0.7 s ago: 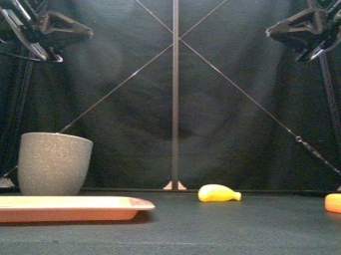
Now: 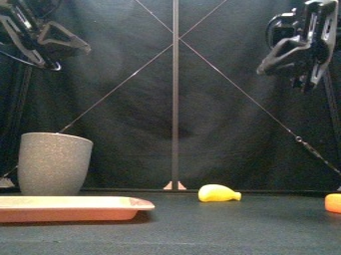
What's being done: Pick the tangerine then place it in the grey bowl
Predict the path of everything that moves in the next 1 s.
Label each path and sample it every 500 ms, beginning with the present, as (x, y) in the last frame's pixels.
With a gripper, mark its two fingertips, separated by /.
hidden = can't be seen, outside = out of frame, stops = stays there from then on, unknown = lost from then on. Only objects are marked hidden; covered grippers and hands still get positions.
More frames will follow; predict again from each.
robot's left gripper: (86, 47)/(86, 47) (87, 51)/(87, 51) (87, 54)/(87, 54)
robot's right gripper: (261, 70)/(261, 72) (310, 89)/(335, 127) outside

